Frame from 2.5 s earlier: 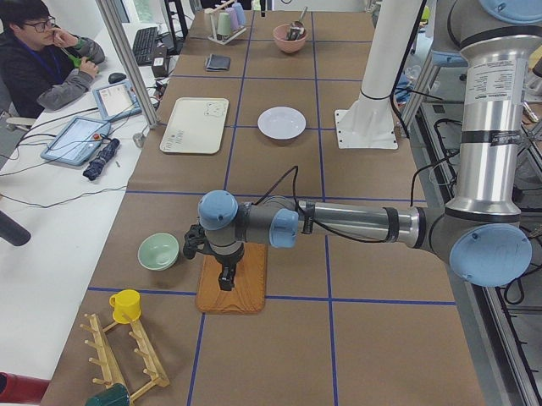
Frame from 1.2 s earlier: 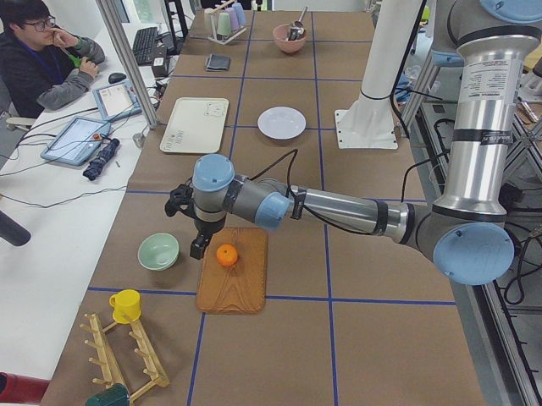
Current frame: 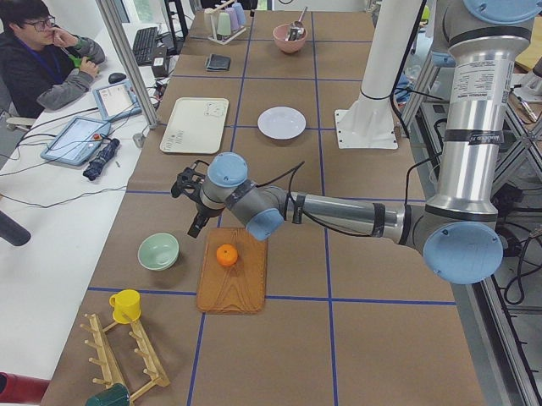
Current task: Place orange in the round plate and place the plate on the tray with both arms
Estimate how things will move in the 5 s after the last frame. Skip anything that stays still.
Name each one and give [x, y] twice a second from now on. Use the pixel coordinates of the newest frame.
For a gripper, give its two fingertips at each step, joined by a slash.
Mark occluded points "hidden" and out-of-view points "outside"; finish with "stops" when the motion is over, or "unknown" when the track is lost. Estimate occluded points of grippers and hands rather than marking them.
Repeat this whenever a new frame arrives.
robot's left gripper: [195, 233]/[209, 210] [215, 250]/[225, 227] [214, 270]/[223, 248] [213, 260]/[222, 238] [216, 255]/[225, 233] [220, 255]/[229, 233] [215, 256]/[225, 234] [211, 263]/[221, 241] [212, 263]/[222, 240] [216, 264]/[226, 242] [220, 269]/[229, 248]
robot's right gripper: [251, 18]/[250, 12] [254, 42]/[253, 34] [258, 53]/[257, 44] [258, 55]/[258, 46] [259, 57]/[258, 48] [258, 59]/[258, 49] [258, 60]/[258, 51] stops

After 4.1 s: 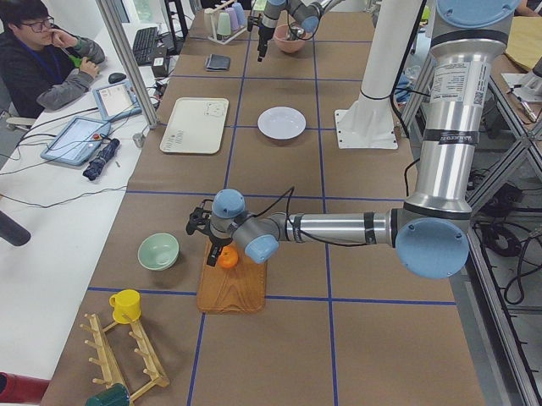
orange: [227, 257] [227, 251] [228, 245] [228, 239] [231, 188] [251, 141] [271, 118] [278, 116] [280, 120] [280, 127] [280, 127]
robot's left gripper: [213, 263]/[222, 240] [218, 266]/[227, 244] [221, 269]/[229, 249] [221, 249]/[229, 232] [220, 197]/[225, 179] [249, 142]/[250, 129] [277, 122]/[276, 111] [282, 124]/[281, 113] [273, 117]/[274, 103] [256, 127]/[260, 113] [226, 157]/[238, 144]
robot's right gripper: [259, 62]/[258, 52] [259, 63]/[258, 53] [258, 64]/[258, 54] [258, 64]/[257, 54] [256, 66]/[255, 56] [259, 75]/[257, 64] [269, 83]/[265, 73] [278, 91]/[273, 82] [281, 95]/[276, 85] [285, 99]/[280, 89] [290, 103]/[284, 93]

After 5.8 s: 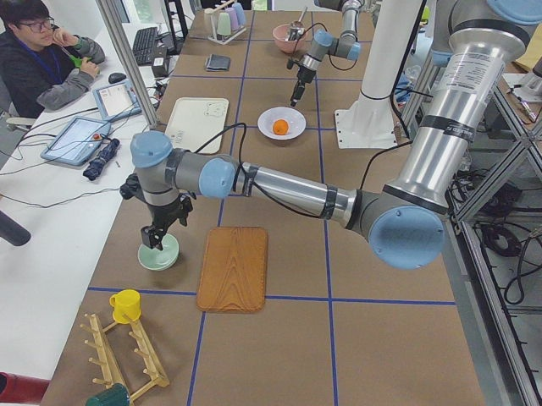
robot's left gripper: [161, 248]/[183, 227] [176, 320]/[189, 284] [213, 334]/[222, 298] [217, 333]/[226, 297] [218, 333]/[226, 297] [218, 333]/[226, 297] [217, 333]/[226, 297] [218, 334]/[227, 297] stops
robot's right gripper: [291, 107]/[291, 102] [285, 105]/[288, 104] [281, 108]/[285, 108] [280, 108]/[285, 110] [285, 112]/[286, 113] [288, 114]/[289, 114] [287, 111]/[288, 111] [285, 108]/[286, 108] [285, 109]/[285, 109] [286, 113]/[286, 114] [285, 112]/[288, 114]

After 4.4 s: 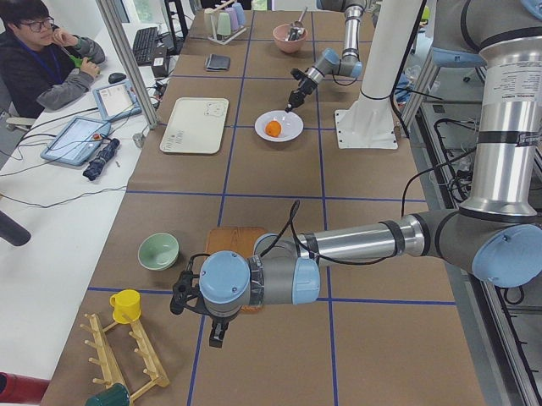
orange: [274, 129] [275, 131] [275, 131] [275, 131] [274, 131] [270, 130] [270, 128] [268, 126] [260, 122] [252, 118] [230, 112]
white round plate: [279, 126] [279, 127] [279, 127] [279, 127] [279, 127] [278, 126] [277, 124] [276, 121] [267, 117] [258, 112] [237, 106]
robot's right gripper: [285, 113]/[286, 113] [285, 113]/[287, 114] [285, 113]/[289, 115] [285, 115]/[288, 117] [285, 116]/[287, 118] [285, 115]/[286, 116] [285, 112]/[285, 112] [284, 109]/[285, 110] [280, 106]/[280, 107] [267, 100]/[268, 100] [247, 90]/[248, 90]

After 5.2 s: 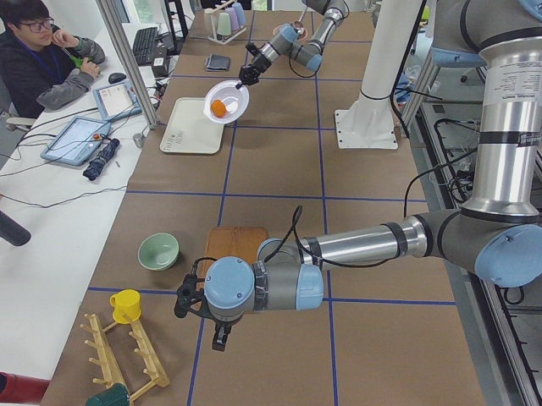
orange: [218, 108] [202, 119] [187, 128] [191, 125] [194, 123] [197, 122] [200, 121] stops
white round plate: [226, 102] [208, 113] [193, 121] stops
robot's left gripper: [221, 338]/[231, 302] [221, 338]/[231, 302] [221, 338]/[231, 302] [221, 337]/[230, 301] [220, 337]/[230, 301] [220, 337]/[230, 301] [220, 336]/[229, 300] [222, 317]/[230, 284] [241, 304]/[249, 271] [243, 302]/[251, 270] [248, 296]/[254, 263]
robot's right gripper: [236, 90]/[236, 90] [215, 101]/[216, 102] [203, 109]/[204, 109] [199, 107]/[201, 108] [201, 101]/[208, 103] [206, 95]/[216, 96] [213, 84]/[220, 78] [230, 56]/[231, 48] [250, 25]/[250, 18] [269, 11]/[268, 3] [273, 6]/outside

